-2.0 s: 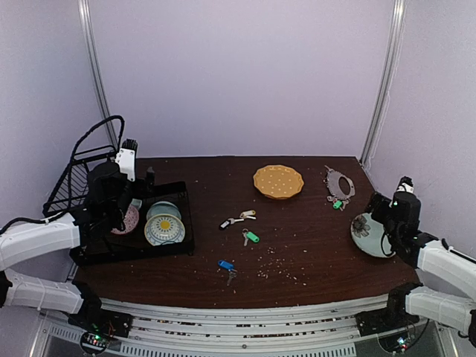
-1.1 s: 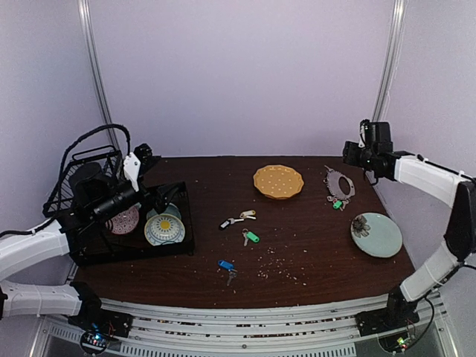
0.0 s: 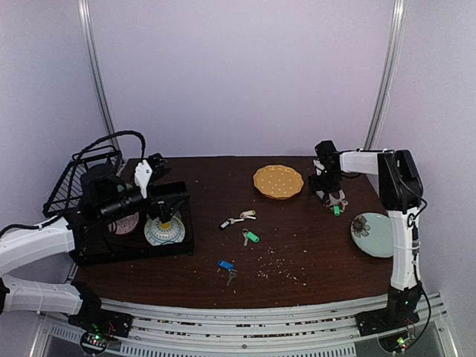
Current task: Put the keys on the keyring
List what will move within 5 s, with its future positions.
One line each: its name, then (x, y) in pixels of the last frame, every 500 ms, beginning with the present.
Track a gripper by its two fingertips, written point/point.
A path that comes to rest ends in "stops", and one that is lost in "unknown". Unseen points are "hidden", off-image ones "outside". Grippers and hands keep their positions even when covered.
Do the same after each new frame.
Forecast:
metal keyring plate with tagged keys: (330, 192) (324, 199) (323, 196) (312, 210) (301, 224) (298, 239) (297, 239) (295, 238) (283, 238) (283, 244) (279, 244)
robot's left gripper: (170, 170)/(189, 196) (167, 167)/(187, 193) (167, 167)/(187, 193) (168, 168)/(187, 194) (168, 168)/(187, 194) (168, 168)/(187, 194) (172, 169)/(190, 194) (239, 187)/(252, 200) (250, 225)/(262, 229) (255, 239)/(265, 239) (263, 244)/(269, 243)
robot's right gripper: (312, 192)/(328, 190) (293, 239)/(308, 231) (323, 183)/(329, 183) (322, 189)/(323, 189) (300, 227)/(301, 227) (305, 229)/(312, 227) (303, 230)/(311, 233) (295, 223)/(303, 229) (273, 232)/(283, 235) (272, 241)/(282, 243) (268, 243)/(275, 247)

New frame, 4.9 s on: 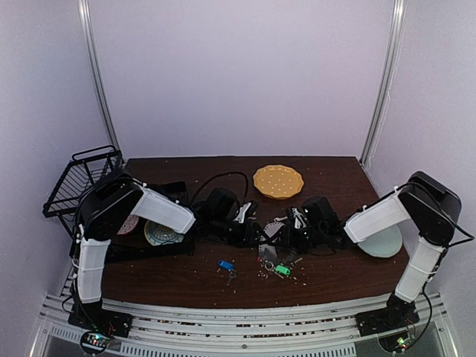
metal keyring plate with tagged keys: (278, 244) (285, 243) (286, 240) (287, 227) (287, 209) (283, 196) (281, 193) (278, 197) (286, 210) (296, 230) (290, 232)
robot's left gripper: (262, 244)/(270, 242) (269, 242)/(269, 242) (269, 241)/(269, 241) (271, 226)/(271, 226) (269, 214)/(269, 214) (262, 197)/(262, 197) (261, 199)/(261, 199) (260, 203)/(260, 203) (241, 196)/(250, 212) (232, 190)/(240, 217) (241, 211)/(245, 237)
robot's right gripper: (268, 243)/(275, 246) (276, 240)/(284, 243) (290, 226)/(300, 228) (292, 222)/(299, 223) (294, 210)/(301, 208) (287, 206)/(292, 203) (270, 196)/(276, 192) (265, 198)/(267, 196) (280, 202)/(283, 199) (284, 240)/(286, 235) (279, 242)/(281, 236)

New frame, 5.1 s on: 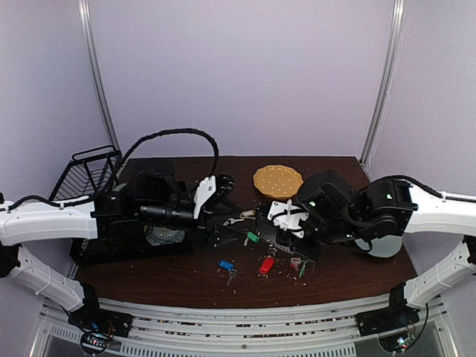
metal keyring plate with tagged keys: (289, 232) (287, 232) (285, 231) (284, 234) (279, 237) (277, 232) (277, 232) (276, 231) (269, 227) (252, 204) (244, 188)
robot's left gripper: (241, 212)/(246, 237) (245, 211)/(248, 238) (255, 217)/(257, 234) (256, 219)/(256, 241) (252, 215)/(248, 247) (248, 207)/(248, 229) (251, 217)/(252, 227) (256, 219)/(256, 223) (253, 214)/(253, 216) (223, 205)/(223, 206) (204, 193)/(204, 194)
robot's right gripper: (279, 241)/(281, 235) (277, 241)/(278, 235) (272, 240)/(274, 234) (270, 242)/(272, 236) (266, 245)/(268, 238) (268, 239)/(270, 232) (269, 238)/(270, 232) (267, 241)/(268, 235) (266, 236)/(270, 226) (274, 222)/(283, 199) (290, 190)/(298, 167)

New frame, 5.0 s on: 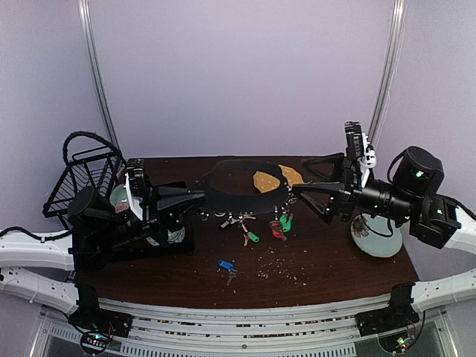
metal keyring plate with tagged keys: (244, 187) (245, 193) (254, 202) (266, 193) (269, 187) (272, 191) (272, 196) (267, 217) (263, 227) (260, 223) (250, 210)
robot's left gripper: (204, 193)/(204, 194) (205, 196)/(206, 198) (204, 191)/(209, 215) (167, 190)/(181, 216) (190, 199)/(205, 225) (209, 196)/(224, 222) (217, 201)/(230, 229) (226, 206)/(233, 235) (236, 235)/(236, 242) (235, 234)/(235, 234) (233, 226)/(233, 226)
robot's right gripper: (290, 190)/(298, 167) (267, 209)/(267, 203) (273, 213)/(273, 213) (287, 202)/(287, 201) (286, 194)/(286, 194) (290, 198)/(290, 198) (290, 201)/(290, 201) (286, 223)/(286, 223) (284, 229)/(284, 229) (281, 222)/(281, 222) (276, 202)/(282, 185)

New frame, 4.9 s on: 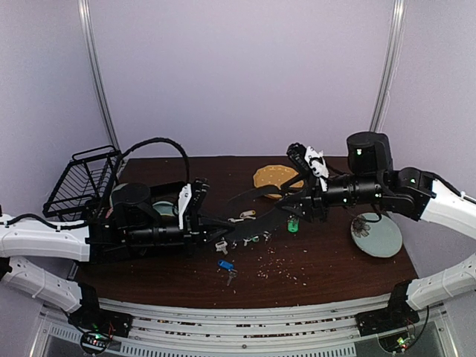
metal keyring plate with tagged keys: (253, 214) (235, 191) (223, 167) (222, 163) (222, 163) (223, 164) (223, 167) (227, 182) (235, 194) (241, 219) (244, 249)
robot's left gripper: (233, 227)/(233, 227) (218, 205)/(218, 205) (209, 186)/(209, 186) (208, 183)/(208, 183) (208, 183)/(208, 183) (209, 184)/(209, 184) (209, 189)/(209, 189) (215, 191)/(215, 191) (198, 185)/(208, 189) (197, 176)/(207, 187) (212, 243)/(214, 271)
robot's right gripper: (276, 205)/(282, 189) (280, 175)/(286, 170) (220, 225)/(229, 216) (216, 213)/(223, 207) (216, 209)/(225, 202) (218, 202)/(218, 202) (226, 207)/(226, 207) (232, 209)/(232, 209) (243, 201)/(243, 201) (241, 221)/(241, 221) (250, 245)/(250, 245)

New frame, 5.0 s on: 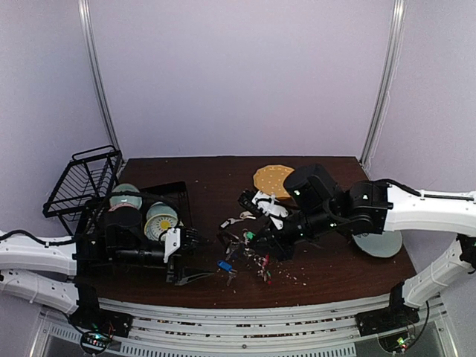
metal keyring plate with tagged keys: (244, 250) (243, 263) (242, 252) (238, 236) (242, 246) (232, 249) (232, 242) (232, 279) (224, 282) stops
robot's left gripper: (212, 243)/(214, 271) (224, 245)/(224, 265) (224, 251)/(224, 251) (228, 243)/(229, 248) (226, 242)/(232, 270) (222, 210)/(228, 222) (214, 203)/(226, 221) (223, 243)/(227, 256) (232, 254)/(234, 265) (231, 256)/(232, 261) (229, 261)/(229, 265)
robot's right gripper: (250, 245)/(250, 245) (255, 254)/(255, 254) (257, 244)/(257, 244) (258, 226)/(258, 226) (263, 229)/(263, 229) (248, 230)/(248, 230) (244, 230)/(244, 230) (250, 266)/(250, 266) (241, 263)/(241, 263) stops

